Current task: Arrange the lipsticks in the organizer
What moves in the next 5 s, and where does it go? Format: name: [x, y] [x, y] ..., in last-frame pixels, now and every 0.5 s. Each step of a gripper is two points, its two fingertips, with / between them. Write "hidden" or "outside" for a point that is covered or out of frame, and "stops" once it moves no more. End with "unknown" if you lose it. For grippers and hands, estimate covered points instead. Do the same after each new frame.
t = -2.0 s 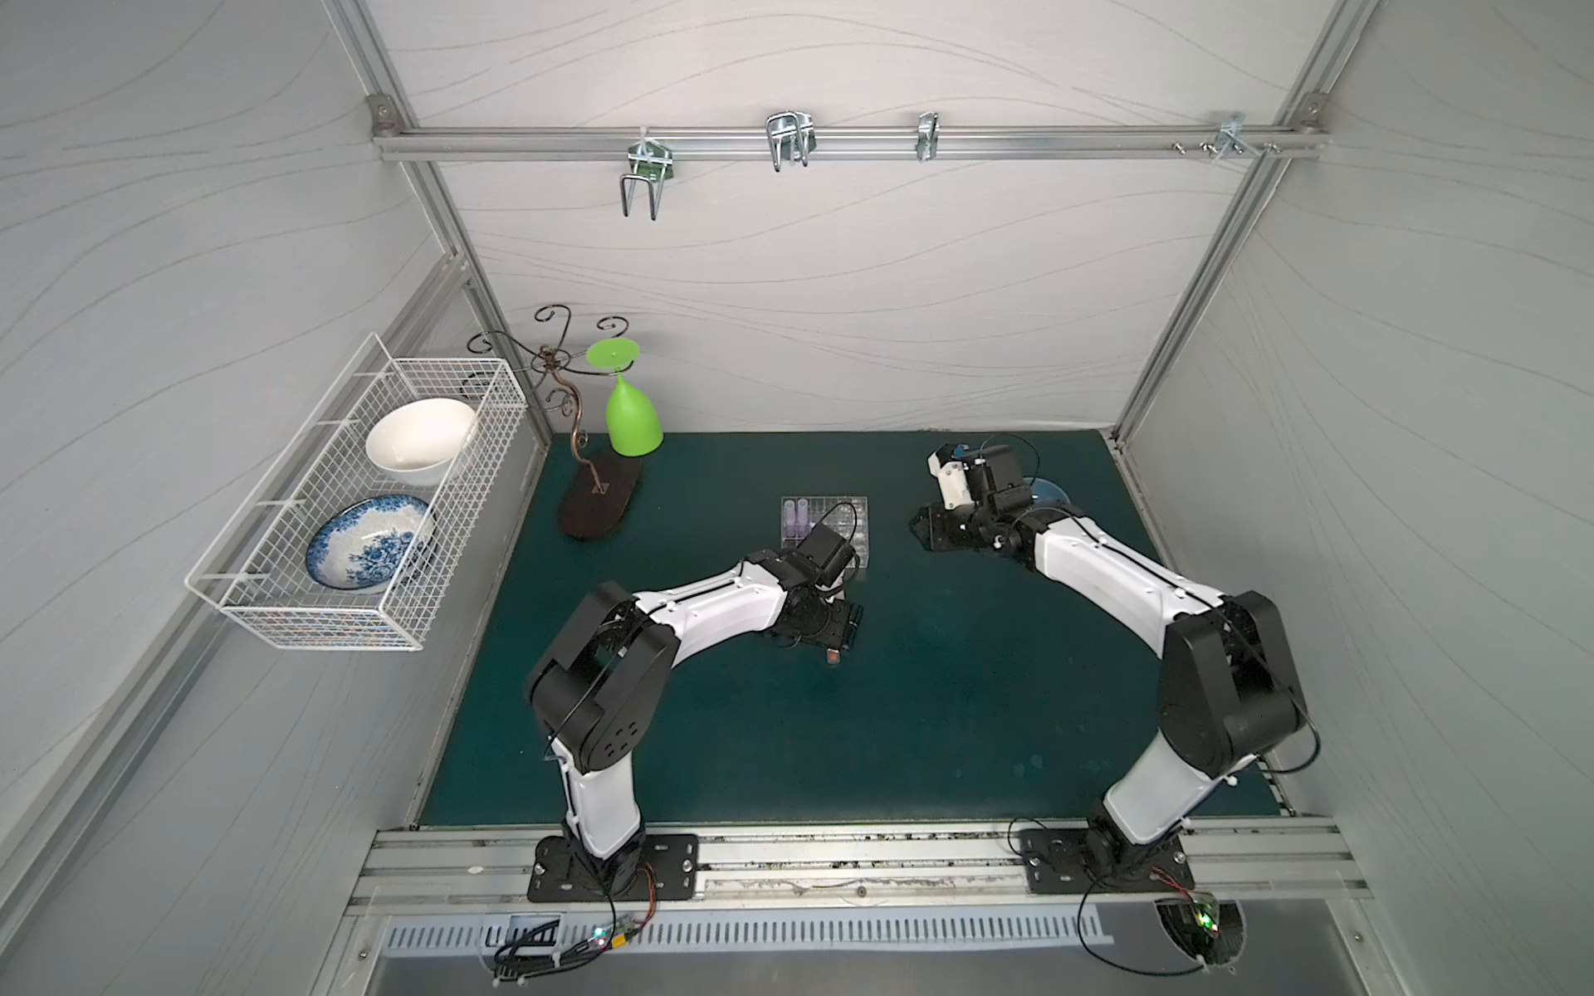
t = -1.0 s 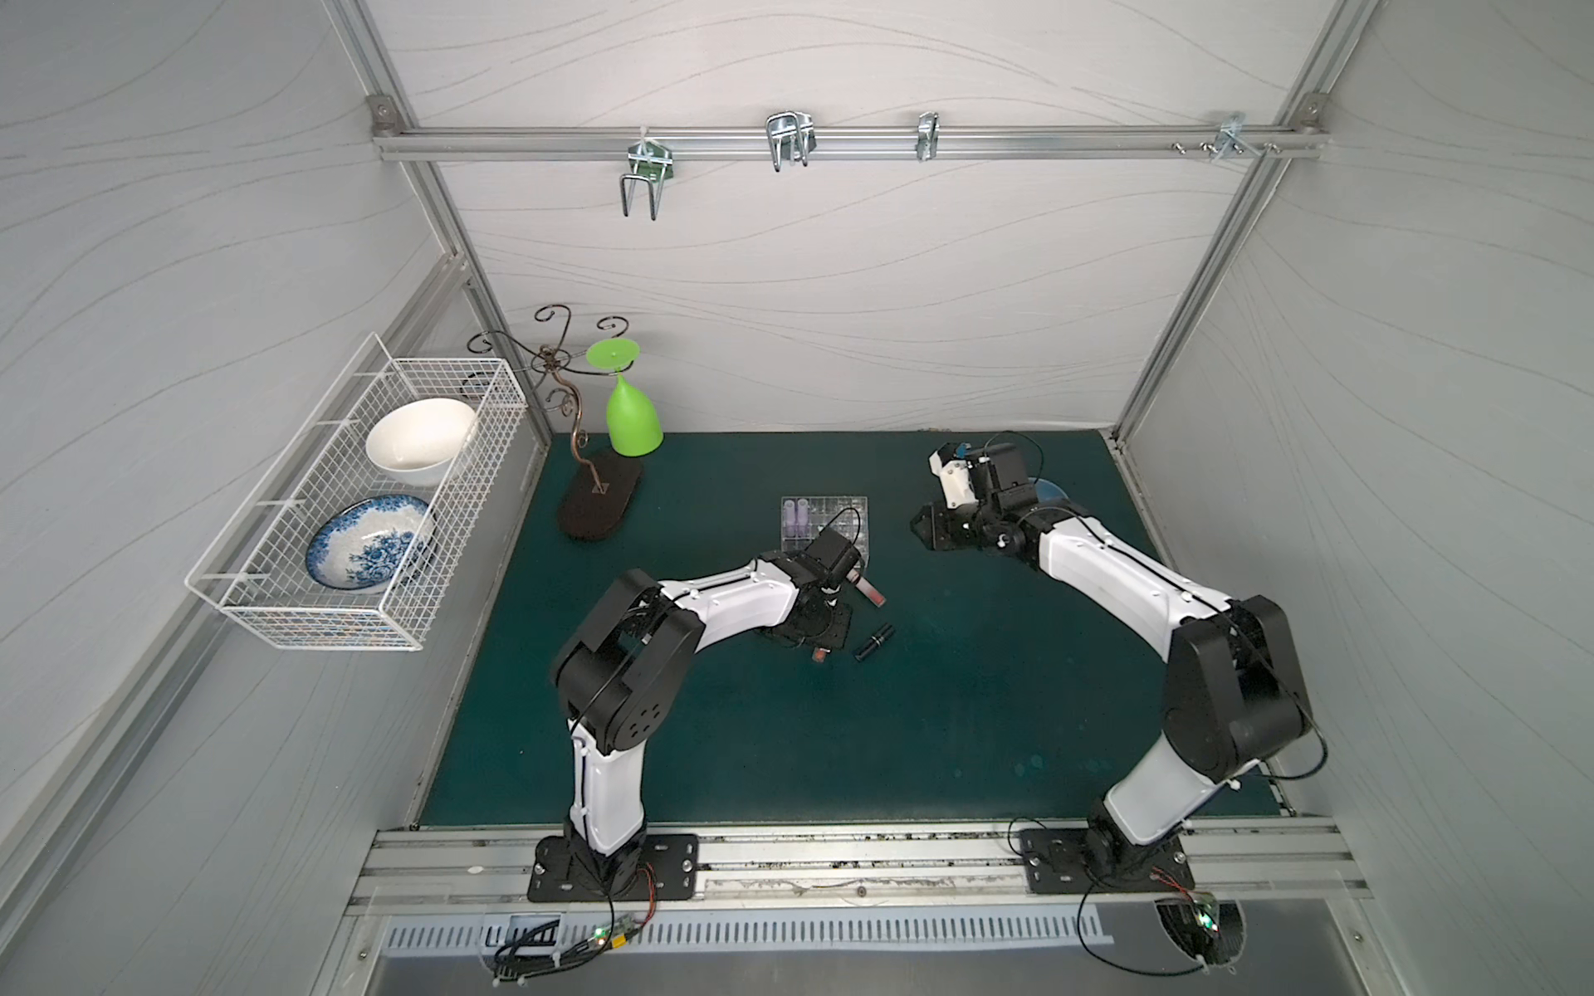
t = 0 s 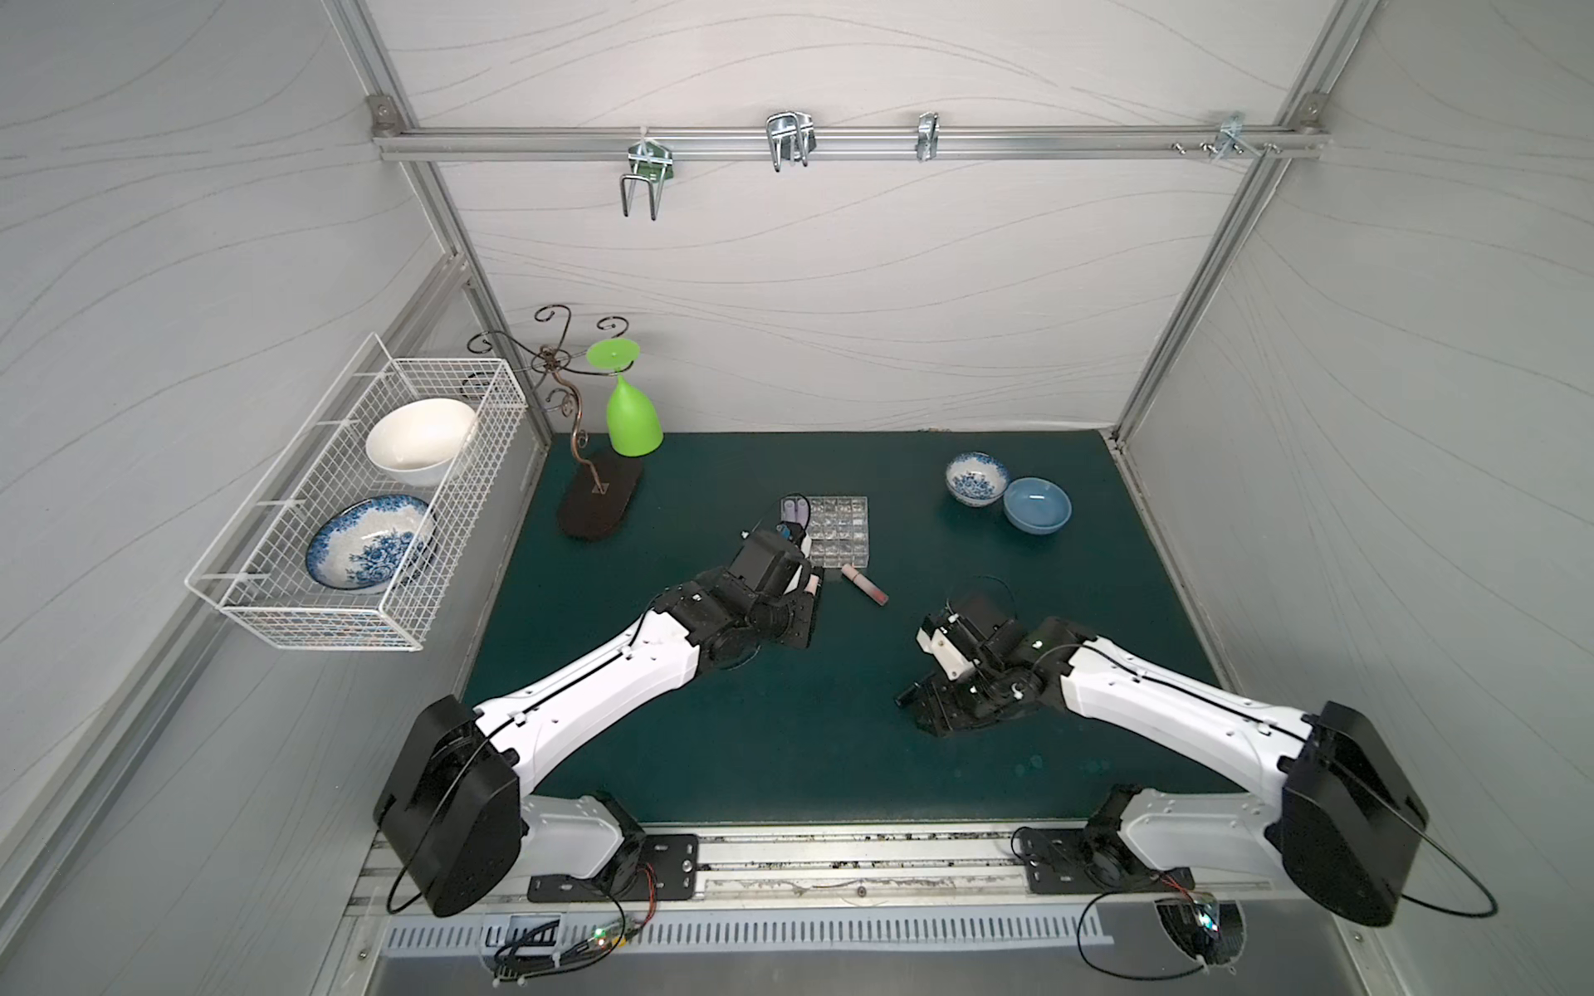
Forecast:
pink lipstick tube: [809, 593] [802, 594] [817, 606] [845, 625] [860, 632] [865, 630] [853, 596] [831, 538] [821, 514] stops
black lipstick tube: [914, 695] [907, 689] hidden hidden hidden hidden hidden [809, 618] stops
left gripper: [807, 650]/[792, 647] [800, 652]/[785, 649] [815, 648]/[802, 651] [845, 640]/[836, 654] [859, 637]/[849, 656] [863, 635]/[849, 659] [842, 627]/[826, 658] [804, 613]/[788, 654] [790, 608]/[772, 652] stops
right gripper: [904, 702]/[932, 732] [897, 686]/[915, 705] [887, 651]/[902, 665] [876, 604]/[889, 615] [872, 590]/[884, 601] [872, 599]/[884, 611] [855, 572]/[868, 586] [828, 521]/[840, 537] [815, 499]/[827, 517] stops

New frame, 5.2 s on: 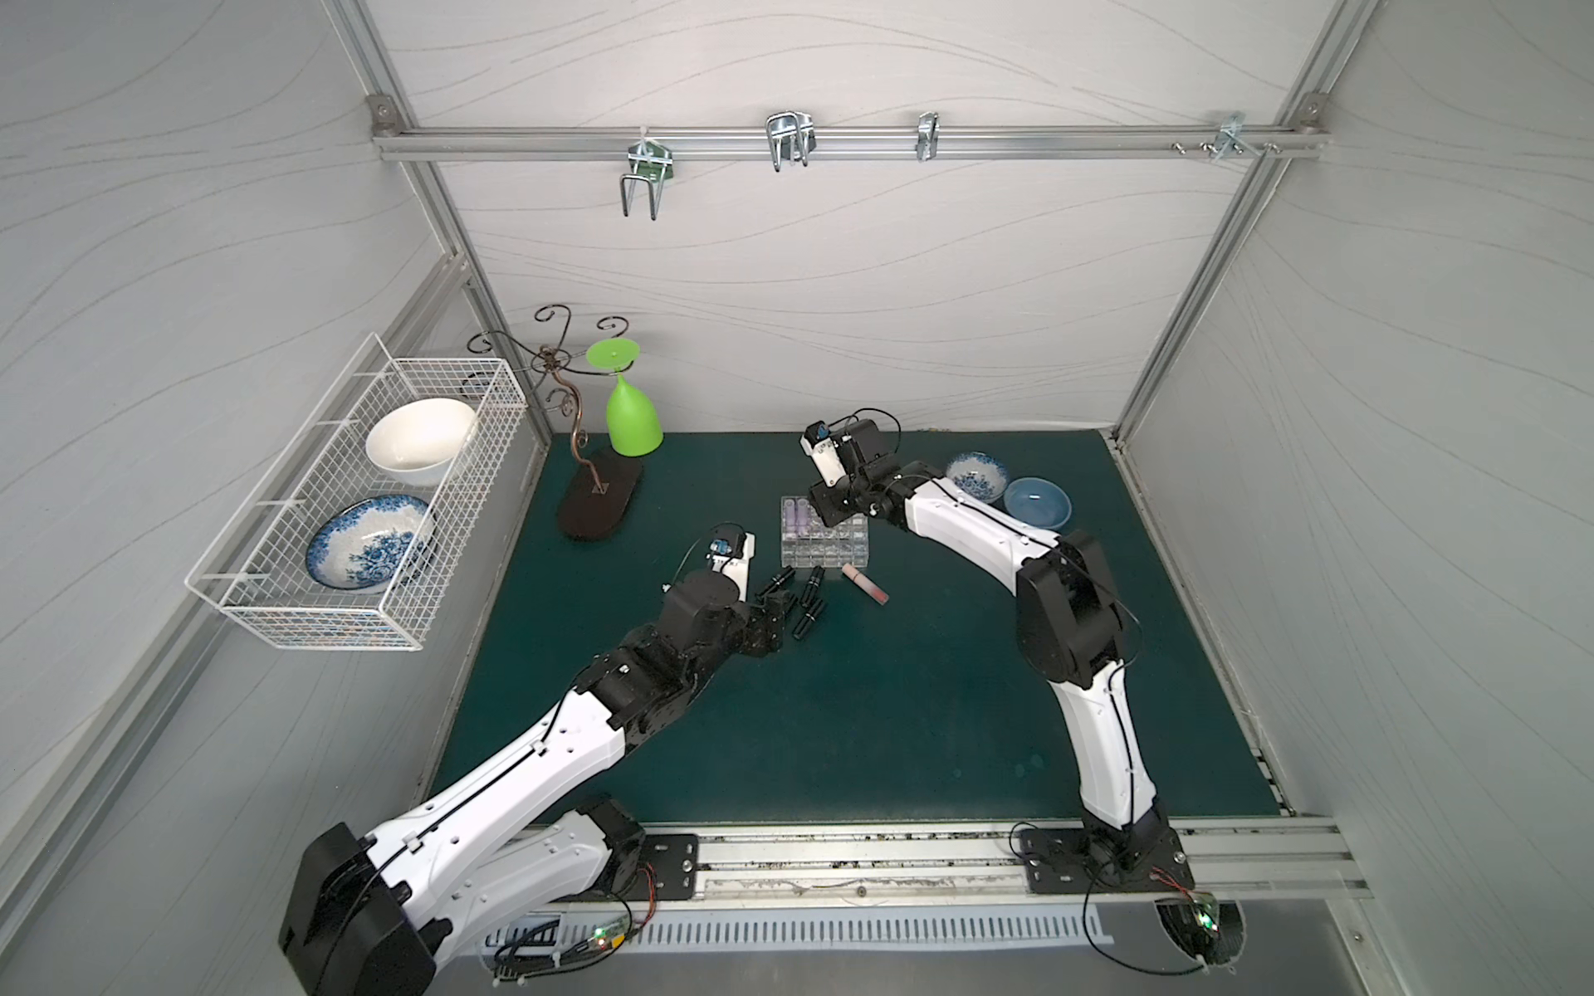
pink lipstick tube: [819, 515] [844, 491] [859, 478] [867, 466] [869, 459] [868, 461] [858, 467] [848, 476] [843, 480] [852, 476] [882, 478]
left gripper: [790, 608]/[772, 652] [794, 608]/[777, 650] [809, 595]/[793, 636] [810, 589]/[796, 627] [807, 588]/[794, 625] [804, 588]/[792, 625] stops
right gripper: [812, 503]/[824, 523] [852, 493]/[859, 508] [861, 468]/[870, 485] [869, 455]/[877, 473] [874, 453]/[881, 469] [873, 456]/[880, 472] [865, 462]/[870, 479] [856, 469]/[861, 486] [851, 476]/[854, 491] [859, 478]/[854, 493] [889, 481]/[884, 493]

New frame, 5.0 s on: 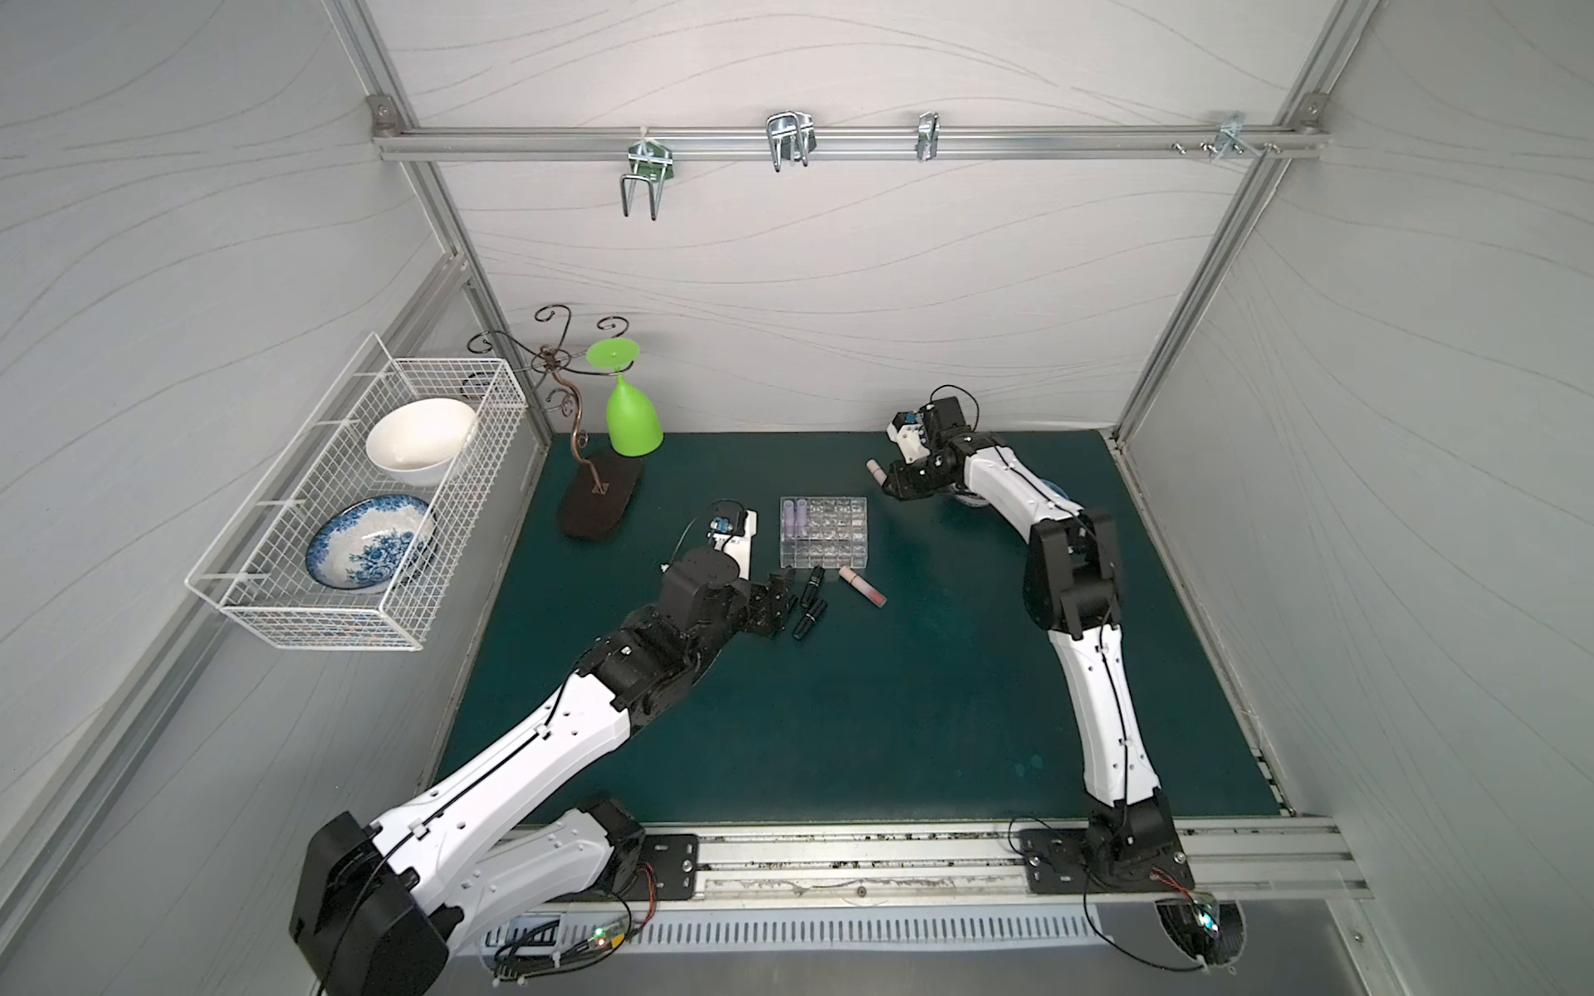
pink lipstick tube: [882, 478] [899, 468] [894, 513] [872, 535] [872, 540] [869, 543] [830, 531] hidden hidden hidden hidden
left gripper: [792, 590]/[780, 627] [822, 523]/[807, 568] [862, 513]/[834, 540] [859, 508]/[834, 530] [857, 513]/[834, 535] [864, 520]/[853, 535] [832, 509]/[822, 528] stops
right gripper: [889, 481]/[884, 493] [909, 476]/[904, 491] [909, 528]/[904, 543] [892, 550]/[889, 565] [889, 553]/[887, 568] [885, 557]/[882, 572] [880, 567]/[903, 598] [884, 568]/[911, 600] [886, 568]/[914, 598] [883, 573]/[911, 603] [879, 579]/[908, 609]

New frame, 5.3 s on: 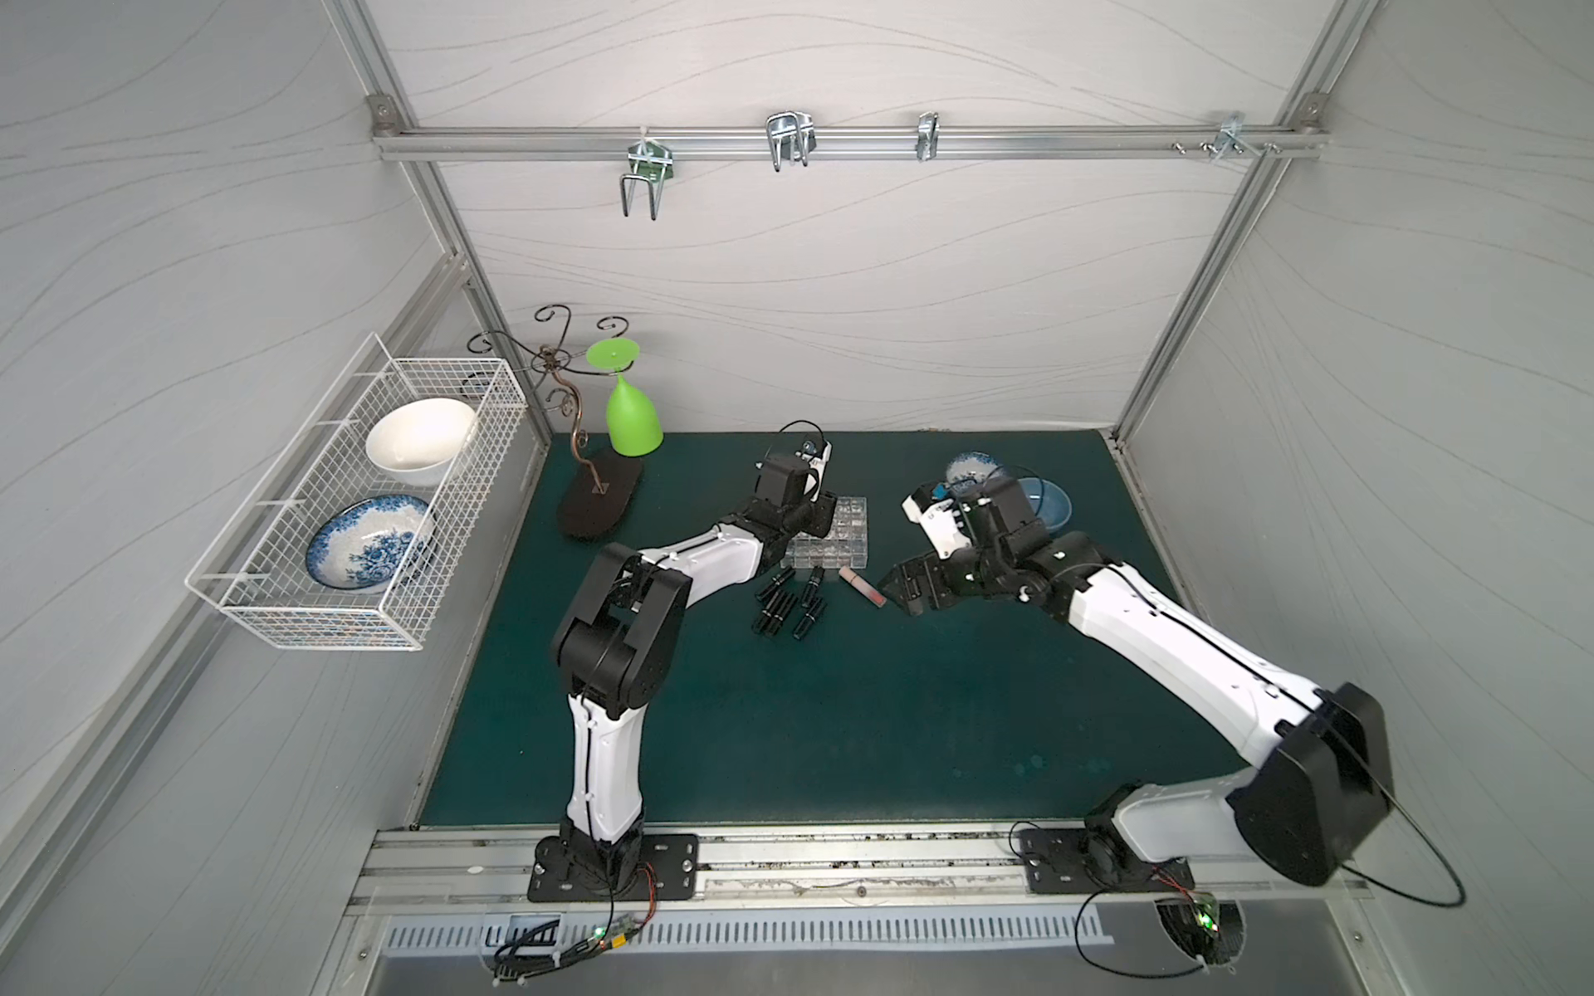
pink lipstick tube: [864, 585] [863, 586] [861, 588] [859, 589] [870, 569] [861, 559] [852, 562] [846, 557] [839, 532] hidden hidden
left gripper: [832, 515]/[814, 533] [807, 518]/[792, 548] [783, 522]/[770, 561] [771, 524]/[759, 565] [784, 517]/[770, 553] [819, 516]/[798, 542] [848, 531]/[831, 549] [851, 532]/[838, 549] [842, 512]/[830, 533] [843, 505]/[830, 524] [848, 505]/[833, 520]
right gripper: [877, 583]/[907, 613] [862, 584]/[887, 610] [849, 585]/[869, 608] [855, 590]/[872, 609] [877, 576]/[880, 594] [875, 572]/[872, 590] [866, 579]/[865, 594] [855, 582]/[879, 601] [890, 559]/[922, 586] [905, 550]/[939, 580] [907, 550]/[941, 580]

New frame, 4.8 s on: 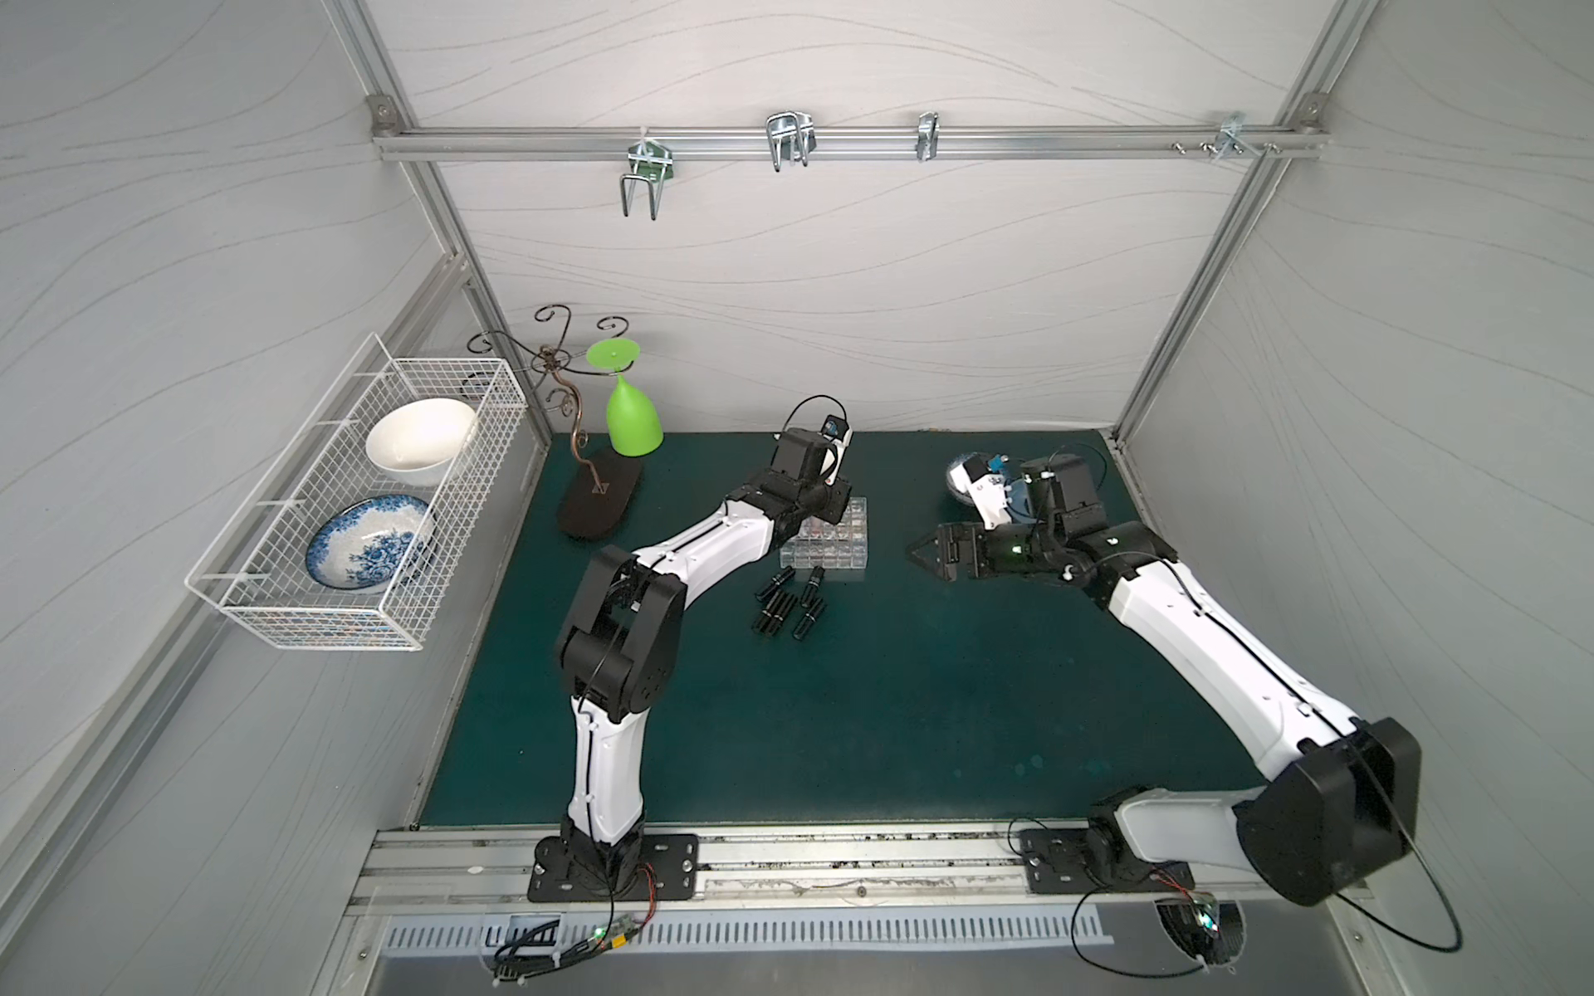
black lipstick tube: [809, 618] [809, 618] [809, 618] [809, 618] [809, 618] [809, 618] [812, 620] [818, 625] [822, 625] [833, 613] [868, 604]
left gripper: [847, 505]/[832, 520] [849, 505]/[834, 520] [848, 509]/[833, 526] [847, 510]/[832, 530] [823, 545]/[800, 572] [823, 623]/[795, 632] [826, 630]/[800, 635] [830, 635]/[808, 635] [834, 635]/[815, 636] [840, 620]/[826, 630] [875, 600]/[865, 620]
right gripper: [907, 550]/[941, 580] [907, 550]/[941, 580] [902, 557]/[936, 585] [894, 568]/[927, 593] [894, 571]/[930, 596] [896, 573]/[932, 598] [899, 573]/[935, 598] [900, 573]/[937, 600] [903, 572]/[941, 599] [904, 571]/[940, 594] [882, 584]/[909, 599]

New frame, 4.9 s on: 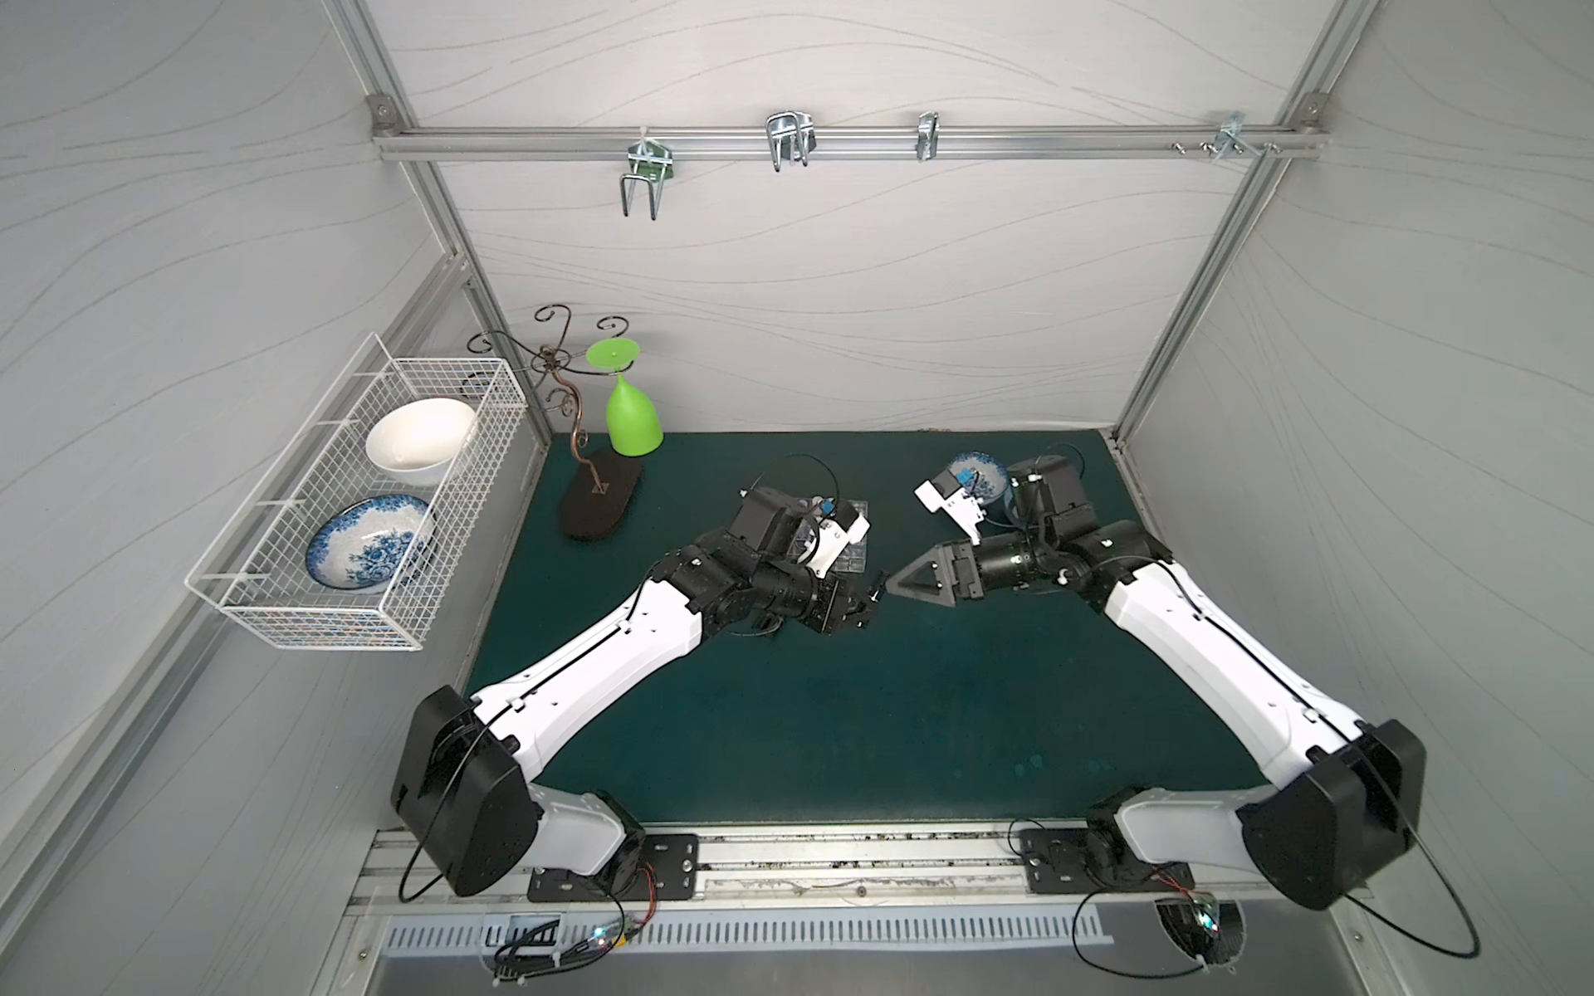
black lipstick tube: [867, 605] [872, 600] [865, 563] [848, 527] [842, 508] [843, 510] [844, 515] hidden hidden hidden hidden
left gripper: [874, 600]/[864, 620] [877, 600]/[867, 620] [852, 591]/[835, 624] [830, 590]/[810, 630] [824, 592]/[803, 633] [824, 590]/[802, 630] [826, 591]/[803, 628] [833, 598]/[807, 619] [840, 604]/[812, 610] stops
right gripper: [884, 585]/[914, 600] [872, 578]/[887, 593] [865, 539]/[876, 553] [844, 509]/[854, 525] [836, 497]/[847, 514] [835, 500]/[848, 519] [845, 508]/[861, 529] [886, 519]/[906, 550] [927, 531]/[952, 570] [952, 538]/[980, 586] [954, 540]/[984, 590]

